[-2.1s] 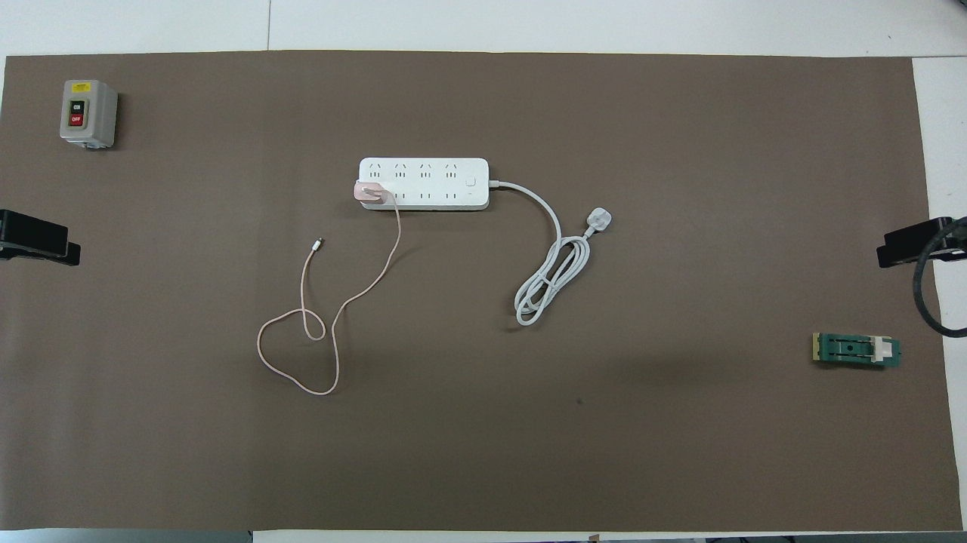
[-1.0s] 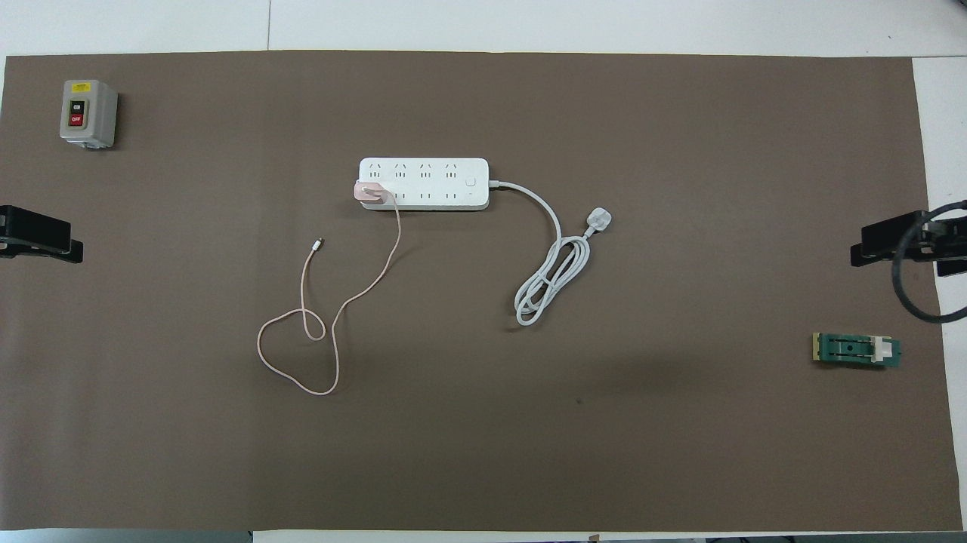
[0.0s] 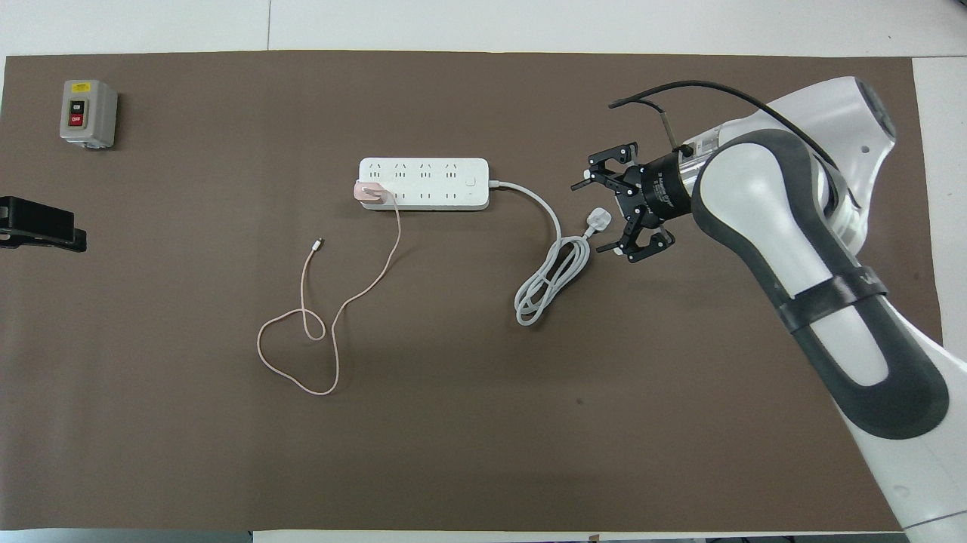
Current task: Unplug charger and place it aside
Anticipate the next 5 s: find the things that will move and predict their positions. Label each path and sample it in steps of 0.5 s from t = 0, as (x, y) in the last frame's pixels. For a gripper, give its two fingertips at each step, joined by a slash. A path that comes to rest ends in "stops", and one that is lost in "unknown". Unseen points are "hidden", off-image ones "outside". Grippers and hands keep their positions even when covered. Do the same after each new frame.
robot's left gripper: (61, 234)/outside (57, 230)/outside (47, 219)/outside (54, 219)/outside (131, 195)/(62, 247) (235, 129)/(215, 194) (304, 144)/(300, 203) (338, 155)/(339, 212) (355, 171)/(357, 225) (365, 179)/(366, 229) (366, 184)/(366, 201)
robot's right gripper: (588, 244)/(566, 188) (492, 229)/(484, 173) (465, 210)/(462, 157) (457, 209)/(451, 159) (460, 210)/(453, 161) stops

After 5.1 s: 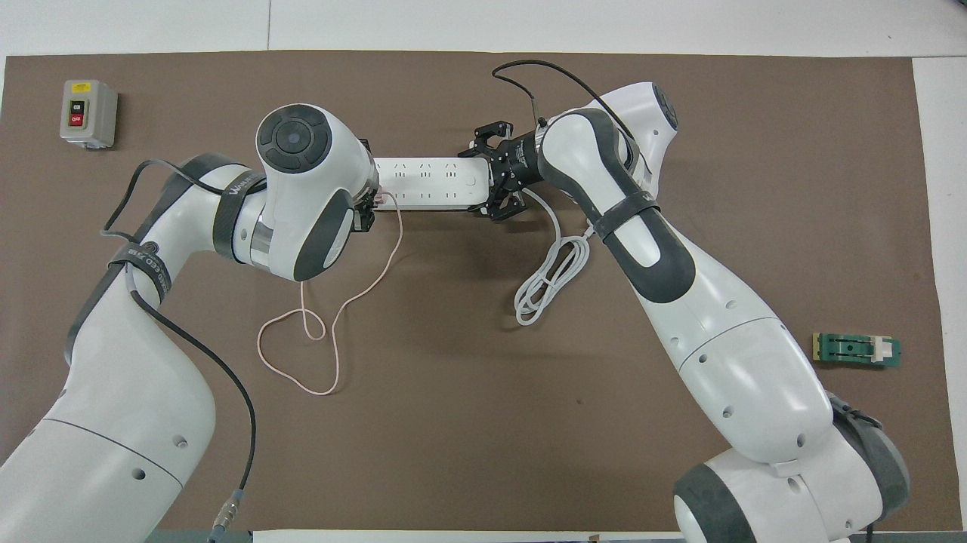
pink charger with cable: (369, 192) (365, 189) (289, 196) (211, 230) (156, 279) (145, 316) (147, 324) stops
robot's left gripper: (366, 184)/(366, 201) (346, 164)/(345, 183) (284, 186)/(268, 199) (189, 220)/(169, 227) (184, 270)/(139, 285) (127, 260)/(66, 279) (20, 210)/outside (2, 195)/outside (73, 217)/outside (84, 231)/outside (89, 238)/(3, 251)
robot's right gripper: (468, 208)/(459, 160) (467, 208)/(459, 160) (463, 209)/(454, 160) (456, 197)/(448, 145) (523, 188)/(505, 130) (670, 191)/(625, 144) (797, 179)/(732, 164) (910, 183)/(832, 188) outside/(884, 247) stops

